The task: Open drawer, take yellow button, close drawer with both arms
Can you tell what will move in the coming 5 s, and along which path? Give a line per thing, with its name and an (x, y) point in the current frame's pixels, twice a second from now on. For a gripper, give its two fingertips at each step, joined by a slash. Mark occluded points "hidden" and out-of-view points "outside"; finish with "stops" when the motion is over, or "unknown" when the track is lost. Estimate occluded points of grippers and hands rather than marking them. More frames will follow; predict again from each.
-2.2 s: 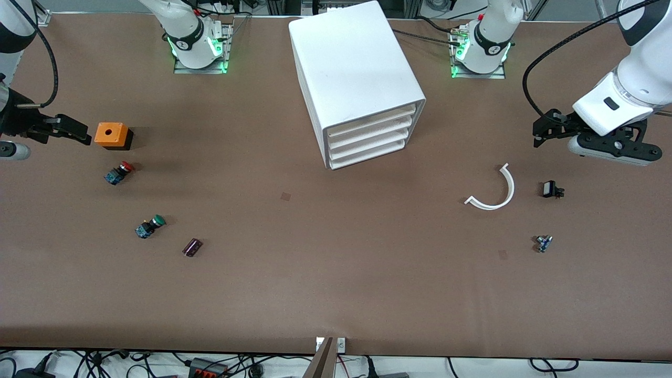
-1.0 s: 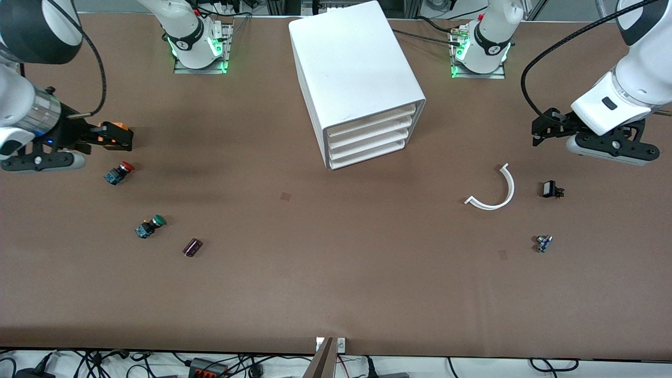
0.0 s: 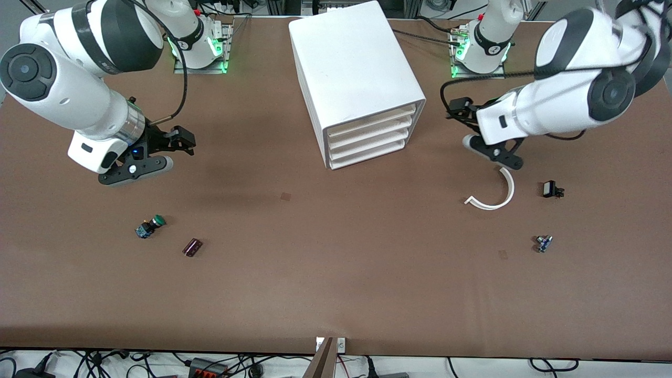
white top drawer: (361, 89) (361, 89) (361, 89) (361, 89) (361, 89) (361, 89) (363, 93) (369, 109) (374, 125) (378, 133) (378, 134)
yellow push button: hidden hidden hidden hidden hidden hidden hidden (370, 124) (376, 140) (380, 149) (380, 150)
robot's left gripper: (449, 115)/(479, 131) (411, 118)/(427, 138) (402, 134)/(404, 151) (392, 121)/(393, 135) (392, 114)/(391, 125) (390, 113)/(389, 122) (387, 114)/(387, 117) (395, 135)/(395, 138) (402, 156)/(402, 159) (408, 161)/(408, 170) (419, 168)/(424, 180)
robot's right gripper: (153, 162)/(189, 152) (155, 165)/(192, 154) (172, 166)/(208, 154) (186, 172)/(222, 159) (202, 169)/(238, 153) (221, 164)/(258, 154) (259, 158)/(295, 145) (288, 156)/(324, 144) (323, 146)/(359, 134) (346, 139)/(379, 128) (359, 147)/(391, 136)

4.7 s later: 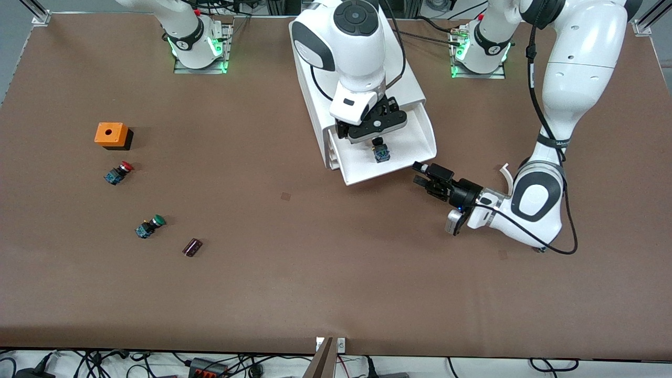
white top drawer: (378, 134) (378, 134) (378, 134) (378, 134) (378, 134) (378, 134) (378, 134) (375, 127) (372, 117) (368, 108) (363, 94)
yellow push button: (380, 150) (380, 150) (376, 151) (372, 151) (365, 152) (299, 173) (232, 193) (220, 198) stops
robot's left gripper: (412, 165)/(413, 177) (426, 169)/(437, 179) (461, 179)/(489, 187) (474, 193)/(509, 201) (475, 197)/(511, 202) (460, 200)/(494, 198) (410, 206)/(442, 200) (387, 185)/(417, 177) (377, 168)/(407, 162) (368, 146)/(398, 141) (364, 133)/(394, 127)
robot's right gripper: (352, 141)/(385, 130) (363, 150)/(395, 139) (367, 152)/(395, 143) (374, 153)/(388, 148) (355, 153)/(370, 150) (275, 178)/(291, 176) (220, 197)/(235, 194) (207, 205)/(219, 201) (214, 204)/(225, 200) (208, 210)/(230, 203) (167, 202)/(198, 194)

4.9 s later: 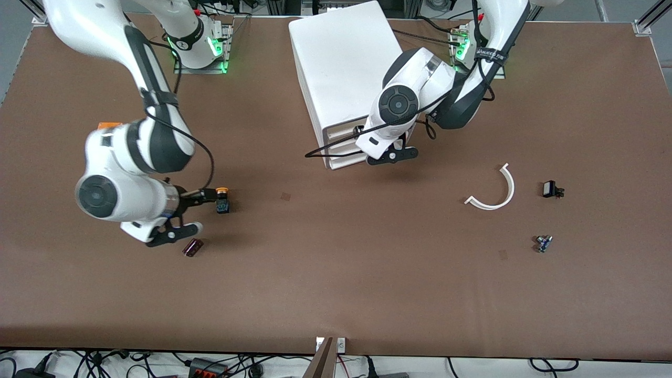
robot's left gripper: (364, 135)/(394, 129) (363, 131)/(393, 125) (366, 135)/(396, 129) (408, 159)/(444, 154) (467, 159)/(508, 161) (536, 162)/(579, 169) (550, 146)/(594, 154) (544, 142)/(587, 151) stops
robot's right gripper: (182, 207)/(212, 199) (132, 190)/(166, 186) (100, 189)/(138, 187) (62, 184)/(102, 186) (24, 171)/(65, 174) (31, 167)/(73, 170) (40, 152)/(81, 154) (43, 146)/(84, 148) (42, 146)/(83, 148) (43, 146)/(84, 148) (43, 140)/(85, 142)

